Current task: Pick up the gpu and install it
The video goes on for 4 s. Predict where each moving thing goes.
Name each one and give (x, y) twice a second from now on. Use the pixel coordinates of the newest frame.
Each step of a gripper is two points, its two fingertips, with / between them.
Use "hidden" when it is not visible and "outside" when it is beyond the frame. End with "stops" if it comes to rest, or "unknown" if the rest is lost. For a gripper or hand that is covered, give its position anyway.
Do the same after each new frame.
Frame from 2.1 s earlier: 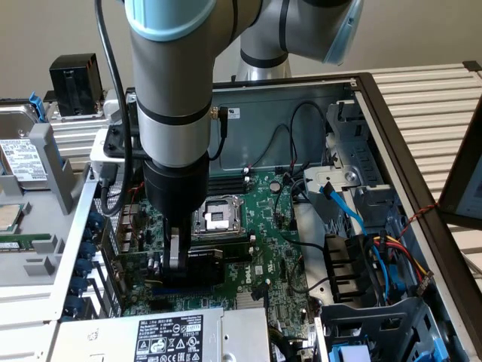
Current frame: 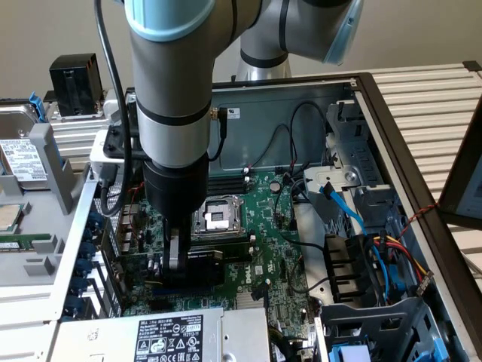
gripper: (193, 285)/(191, 296) (193, 285)/(191, 297) (193, 286)/(191, 298) (193, 286)/(191, 298) (193, 286)/(191, 298) (191, 271)/(187, 293) (188, 257)/(184, 278) (185, 244)/(180, 265) (184, 241)/(180, 262)

